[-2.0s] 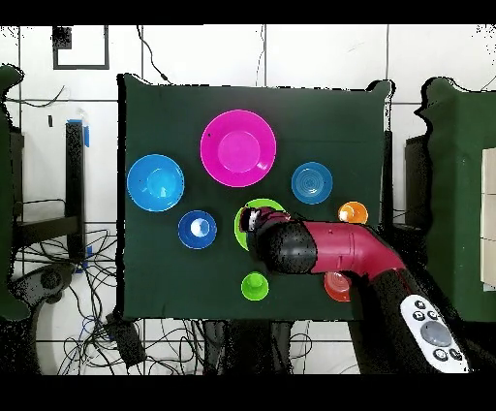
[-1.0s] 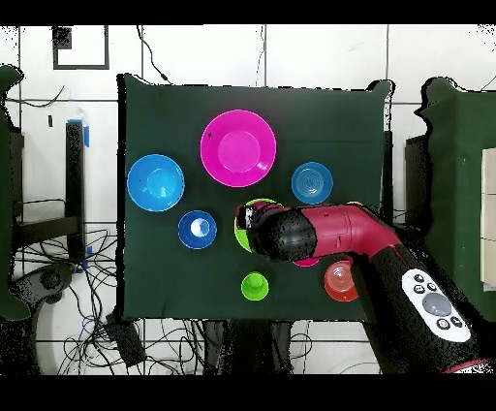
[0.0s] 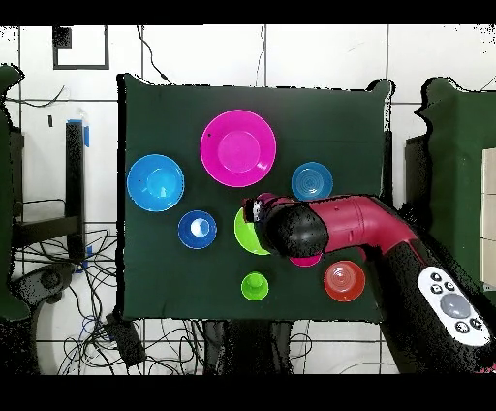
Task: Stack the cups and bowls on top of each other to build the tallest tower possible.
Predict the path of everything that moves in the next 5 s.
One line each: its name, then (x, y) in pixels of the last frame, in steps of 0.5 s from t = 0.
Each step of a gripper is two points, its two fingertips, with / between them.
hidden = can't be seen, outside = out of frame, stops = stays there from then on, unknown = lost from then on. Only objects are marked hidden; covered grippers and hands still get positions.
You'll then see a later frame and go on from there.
gripper: (258, 202)/(274, 201) (278, 205)/(295, 204) (307, 217)/(325, 217) (312, 199)/(330, 198) (301, 193)/(317, 192) (287, 190)/(302, 189) (282, 179)/(297, 178) (289, 158)/(304, 157) (301, 144)/(316, 141) (307, 145)/(322, 142) (312, 151)/(327, 148)

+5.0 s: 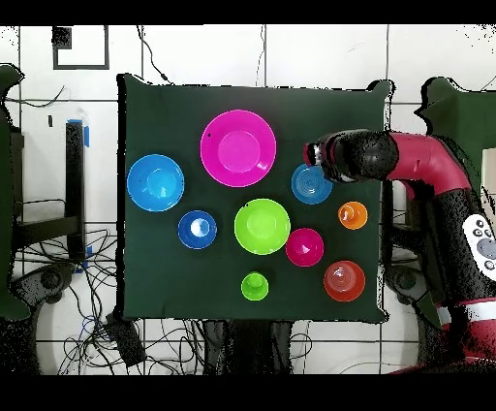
gripper: (312, 151)/(327, 148) (310, 160)/(325, 157) (306, 165)/(320, 162) (312, 164)/(326, 161) (324, 151)/(339, 148) (329, 151)/(344, 147) (326, 156)/(340, 152) (319, 170)/(333, 166) (316, 181)/(329, 177) (318, 184)/(326, 182) (325, 184)/(325, 184)

